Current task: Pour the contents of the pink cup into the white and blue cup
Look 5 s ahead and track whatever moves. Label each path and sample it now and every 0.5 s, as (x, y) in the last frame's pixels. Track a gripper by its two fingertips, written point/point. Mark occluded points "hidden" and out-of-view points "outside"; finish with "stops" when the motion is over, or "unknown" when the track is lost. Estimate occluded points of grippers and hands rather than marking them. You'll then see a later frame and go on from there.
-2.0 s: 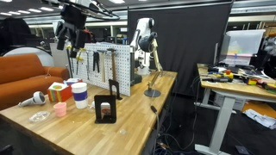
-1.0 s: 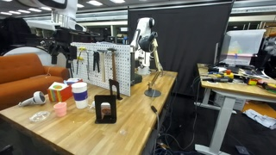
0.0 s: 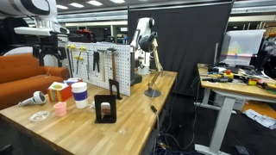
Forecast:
gripper: (60, 67)/(44, 66) (62, 71)/(45, 72) (61, 71)/(43, 73) (57, 81)/(39, 83) (60, 86)/(43, 88) (63, 90)/(46, 92) (66, 103)/(50, 107) (66, 103)/(50, 106) (67, 103)/(51, 106) (70, 103)/(54, 107) (68, 104)/(53, 107)

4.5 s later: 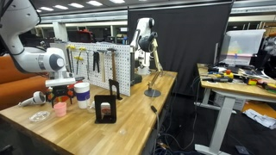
small pink cup: (60, 109) (60, 109) (59, 110) (60, 102) (60, 94) (61, 87) (67, 80) (73, 74) (76, 71) (78, 70) (81, 69)
gripper: (70, 103)/(54, 107) (68, 104)/(52, 107) (63, 107)/(56, 109) (61, 108)/(58, 108) (60, 101)/(58, 102) (62, 83)/(60, 83) (70, 71)/(67, 72) (76, 69)/(74, 69) (75, 69)/(73, 69) (78, 67)/(76, 67) (82, 66)/(80, 66)

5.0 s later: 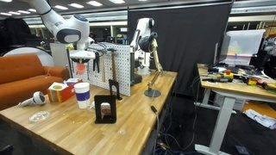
small pink cup: (81, 69) (77, 71) (76, 72) (76, 73) (76, 72) (76, 71) (77, 71) stops
gripper: (82, 66)/(80, 66) (79, 68)/(77, 68) (78, 70)/(75, 70) (78, 70)/(75, 70) (78, 66)/(76, 65) (77, 68)/(75, 68) (78, 67)/(75, 66) (82, 68)/(80, 67) (82, 68)/(80, 67) (84, 68)/(82, 67) (82, 70)/(80, 69)

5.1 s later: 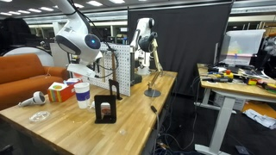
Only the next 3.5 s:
small pink cup: (78, 72) (78, 72) (78, 72) (78, 72) (78, 73) (78, 76) (72, 77) (66, 93)
gripper: (82, 70)/(80, 69) (82, 69)/(80, 69) (82, 69)/(79, 68) (82, 69)/(80, 68) (83, 74)/(81, 73) (81, 74)/(78, 74) (74, 73)/(71, 73) (67, 89)/(64, 89)

